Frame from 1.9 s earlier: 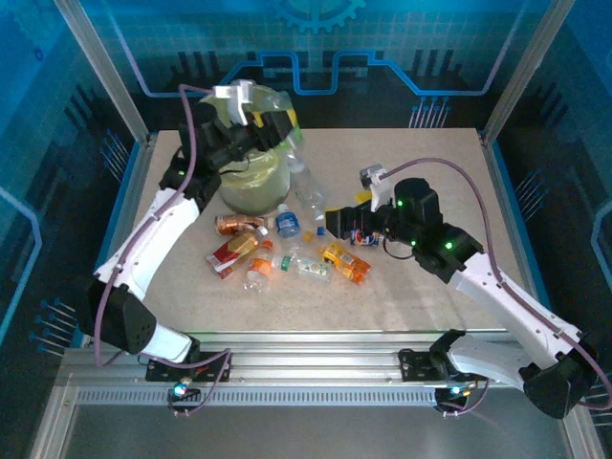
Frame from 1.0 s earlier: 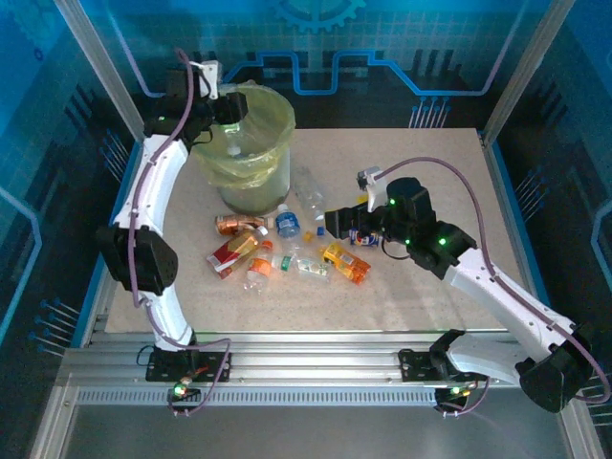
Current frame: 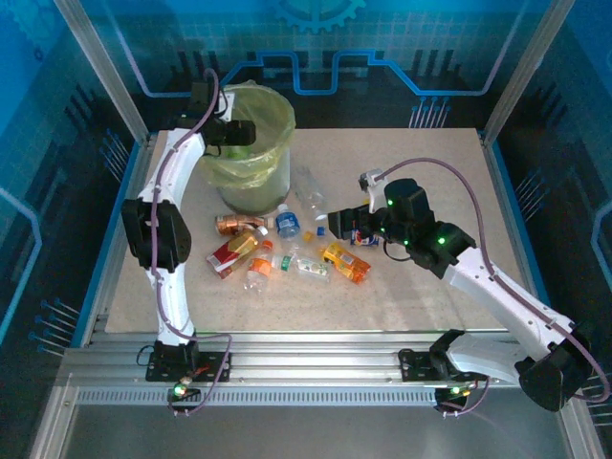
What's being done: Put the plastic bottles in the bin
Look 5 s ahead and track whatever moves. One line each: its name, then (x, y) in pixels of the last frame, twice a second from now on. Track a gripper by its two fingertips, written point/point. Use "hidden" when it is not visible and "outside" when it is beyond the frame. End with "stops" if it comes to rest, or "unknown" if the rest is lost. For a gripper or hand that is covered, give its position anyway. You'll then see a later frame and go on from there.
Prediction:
orange juice bottle with yellow cap: (340, 258) (340, 258) (340, 258) (340, 258) (340, 258) (342, 259) (345, 264) (345, 264) (343, 252) (341, 240) (338, 223)
robot's left gripper: (224, 135)/(249, 135) (217, 120)/(250, 120) (213, 132)/(246, 128) (213, 151)/(241, 144) (213, 151)/(241, 143) (213, 151)/(241, 143) (213, 151)/(241, 143) (213, 151)/(241, 143) (213, 151)/(241, 143) (214, 151)/(242, 144) (247, 154)/(268, 150)
robot's right gripper: (332, 215)/(363, 204) (334, 217)/(366, 208) (344, 251)/(376, 241) (347, 265)/(373, 252) (341, 268)/(361, 254) (344, 271)/(362, 258) (351, 280)/(371, 266) (349, 282)/(369, 269) (349, 282)/(364, 271) (349, 271)/(362, 261) (335, 236)/(349, 227)

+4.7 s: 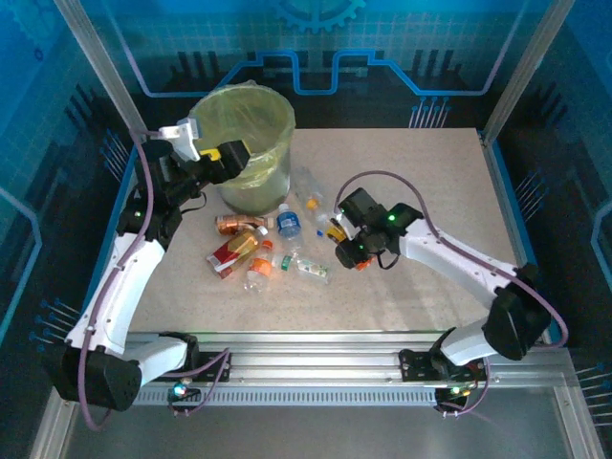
orange juice bottle with yellow cap: (340, 235) (336, 215) (331, 196) (328, 184) (323, 180) (289, 153) (236, 105) (228, 108) (231, 133) (241, 152) (241, 157)
robot's left gripper: (219, 151)/(245, 144) (282, 162)/(298, 163) (319, 171)/(330, 175) (329, 167)/(333, 170) (329, 167)/(333, 169) (283, 133)/(294, 135) (218, 73)/(234, 74) (223, 93)/(240, 95) (229, 121)/(245, 124) (241, 124)/(267, 134) (233, 113)/(265, 123)
robot's right gripper: (346, 257)/(360, 247) (329, 220)/(343, 212) (324, 212)/(338, 204) (321, 211)/(334, 204) (316, 215)/(344, 199) (337, 214)/(369, 198) (342, 214)/(375, 200) (350, 209)/(383, 199) (352, 206)/(385, 199) (355, 209)/(389, 204) (353, 211)/(387, 206)

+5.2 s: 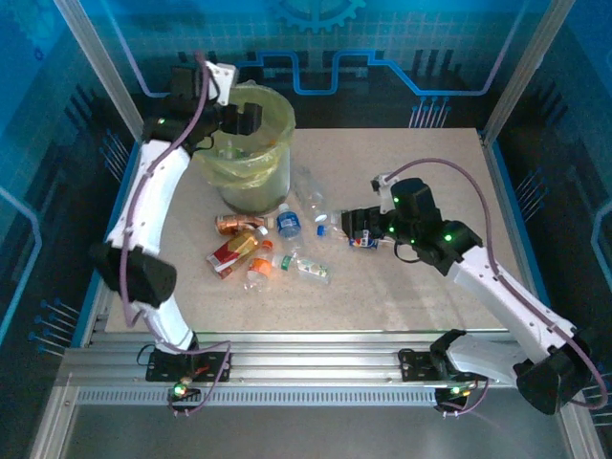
clear bottle with green neck band: (303, 268) (303, 268) (303, 268) (303, 268) (303, 268) (305, 268) (314, 247) (347, 209) (356, 195) stops
robot's left gripper: (219, 106)/(255, 113) (203, 160)/(236, 154) (195, 172)/(225, 159) (194, 173)/(224, 159) (194, 173)/(224, 159) (194, 173)/(223, 159) (198, 173)/(227, 160) (255, 170)/(279, 167) (333, 173)/(350, 181) (352, 170)/(363, 177) (359, 169)/(364, 173)
robot's right gripper: (347, 217)/(379, 210) (311, 263)/(337, 240) (310, 285)/(330, 258) (312, 288)/(328, 264) (314, 290)/(328, 269) (319, 289)/(329, 274) (320, 275)/(332, 260) (346, 228)/(363, 219) (346, 216)/(363, 208) stops

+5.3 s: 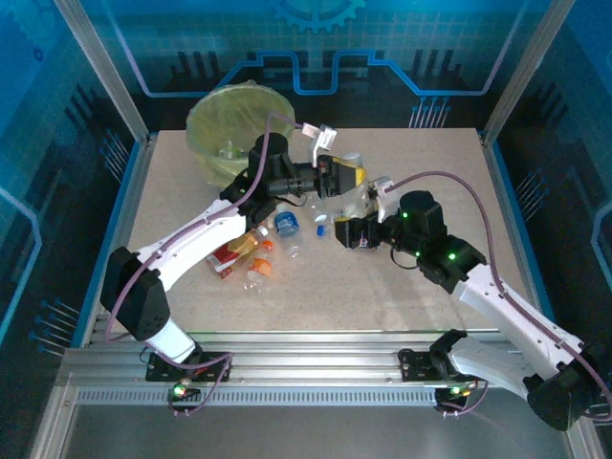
clear bottle with green neck band: (355, 193) (308, 161) (247, 123) (224, 107) (221, 120) (230, 136) (237, 146) stops
robot's left gripper: (359, 169)/(364, 173) (303, 137)/(311, 140) (228, 90)/(241, 92) (217, 87)/(230, 89) (217, 112)/(230, 115) (225, 127)/(237, 131) (217, 120)/(243, 128) (194, 106)/(234, 110) (190, 163)/(224, 154) (173, 186)/(206, 173) (171, 189)/(204, 176)
robot's right gripper: (337, 220)/(366, 206) (341, 223)/(370, 209) (340, 224)/(370, 211) (340, 221)/(371, 210) (344, 214)/(377, 207) (352, 215)/(388, 215) (354, 212)/(390, 213) (341, 219)/(376, 217) (303, 232)/(337, 225) (279, 245)/(309, 237) (279, 245)/(304, 237)

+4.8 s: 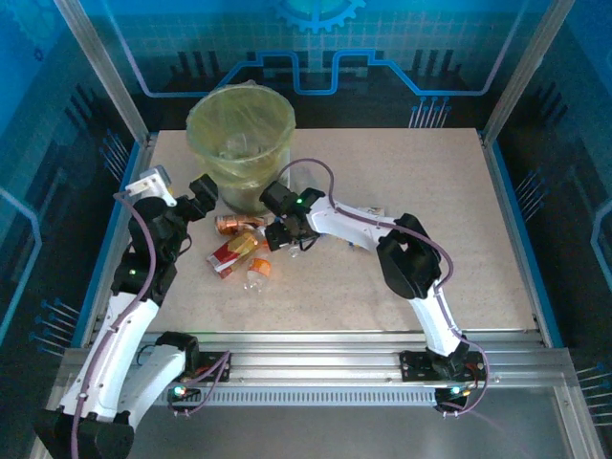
water bottle with blue label and white cap: (289, 230) (289, 230) (288, 230) (299, 219) (311, 210) (327, 208) (334, 207) (332, 206) (320, 193) (276, 140) (264, 128)
robot's left gripper: (170, 189)/(203, 175) (172, 190)/(205, 176) (174, 190)/(206, 176) (192, 190)/(222, 178) (254, 179)/(278, 175) (313, 163)/(328, 167) (331, 169)/(340, 172) (335, 172)/(339, 174) (325, 161)/(329, 164) (239, 93)/(245, 91) (219, 70)/(226, 66)
robot's right gripper: (277, 243)/(303, 235) (281, 247)/(303, 240) (286, 247)/(303, 241) (299, 239)/(317, 233) (311, 230)/(328, 223) (325, 224)/(341, 216) (326, 223)/(343, 214) (325, 223)/(342, 214) (318, 223)/(349, 206) (321, 220)/(354, 205) (321, 216)/(356, 203)

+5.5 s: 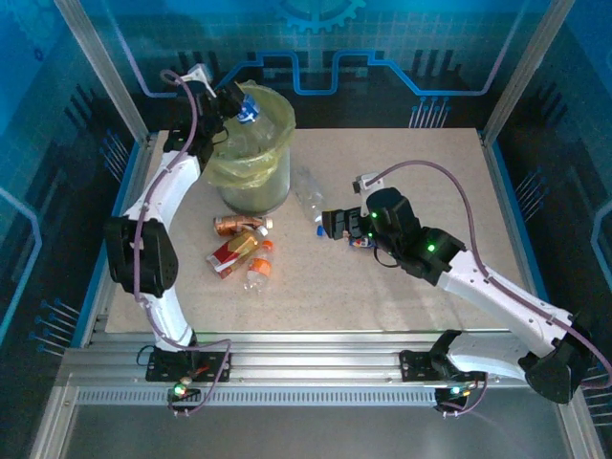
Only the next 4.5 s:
water bottle with blue label and white cap: (253, 117) (259, 128) stops
clear square bottle with white label: (309, 193) (309, 193) (309, 193) (309, 193) (309, 193) (309, 193) (311, 188) (314, 183) (331, 168) (348, 154)
robot's left gripper: (229, 92)/(236, 88) (226, 103)/(240, 93) (214, 100)/(238, 86) (198, 115)/(226, 100) (191, 151)/(218, 138) (190, 153)/(218, 140) (191, 155)/(218, 141) (194, 155)/(220, 142) (214, 157)/(238, 147) (285, 158)/(301, 155)
robot's right gripper: (329, 212)/(365, 203) (331, 211)/(367, 204) (331, 207)/(367, 202) (318, 204)/(349, 199) (300, 208)/(331, 199) (302, 202)/(328, 194) (303, 203)/(319, 199) (308, 193)/(322, 189) (343, 166)/(360, 165) (341, 168)/(354, 166)

